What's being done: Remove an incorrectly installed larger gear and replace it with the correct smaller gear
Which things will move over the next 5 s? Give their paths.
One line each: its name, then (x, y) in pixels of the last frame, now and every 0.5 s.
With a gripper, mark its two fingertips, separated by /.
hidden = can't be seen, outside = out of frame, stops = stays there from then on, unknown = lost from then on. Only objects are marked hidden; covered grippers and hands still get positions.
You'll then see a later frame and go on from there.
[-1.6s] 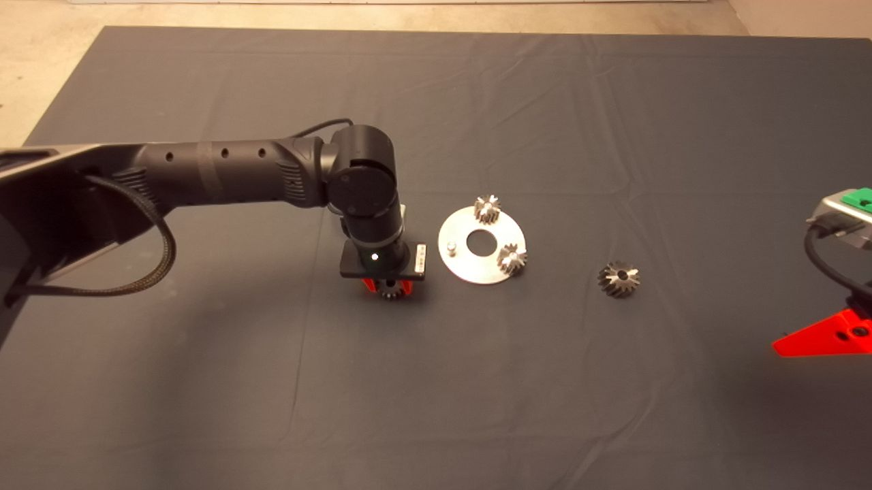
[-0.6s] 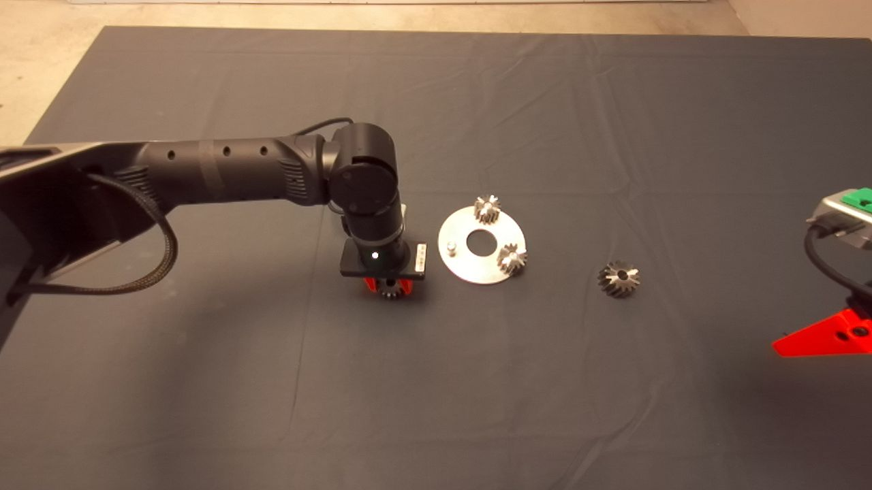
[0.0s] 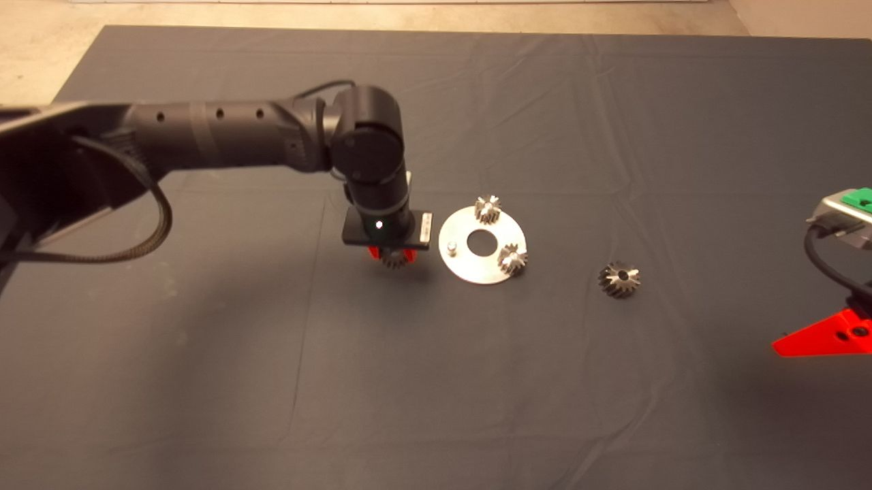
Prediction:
small silver gear: (394, 253) (413, 244) (431, 235) (435, 233) (439, 239) (443, 241) (444, 237) stops
robot's left gripper: (390, 255)/(410, 255) (410, 246)/(430, 247) (424, 239)/(444, 240) (429, 237)/(449, 238) (430, 242)/(449, 244) (442, 245)/(462, 247) (436, 237)/(455, 238) (437, 236)/(456, 236) (438, 238)/(457, 238) stops

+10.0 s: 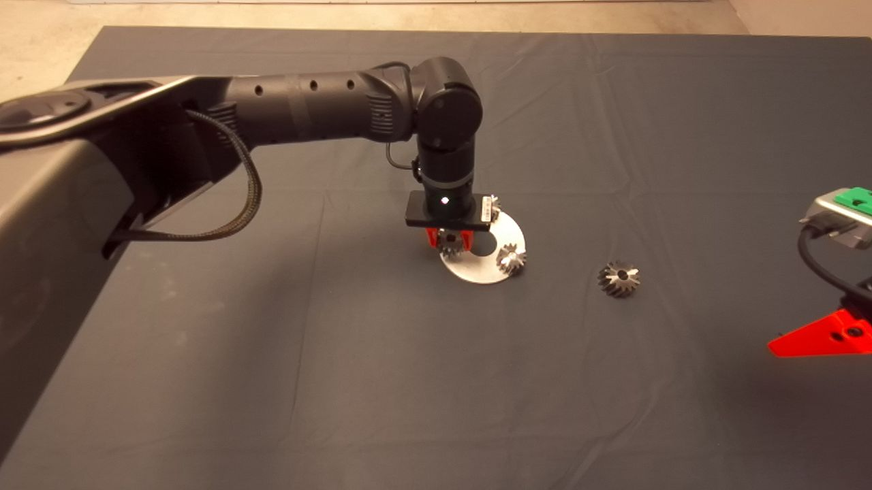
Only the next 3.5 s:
robot's left gripper: (445, 246)/(464, 247) (446, 247)/(465, 247) (445, 246)/(465, 247) (443, 246)/(468, 247) (440, 207)/(476, 214) (354, 290)/(402, 301) (208, 356)/(277, 359) (206, 358)/(287, 363)
robot's right gripper: (783, 351)/(847, 320) (783, 352)/(847, 320) (783, 352)/(847, 320) (783, 352)/(847, 320) (784, 352)/(849, 320) (788, 352)/(854, 322) (770, 360)/(834, 330) (757, 368)/(820, 342)

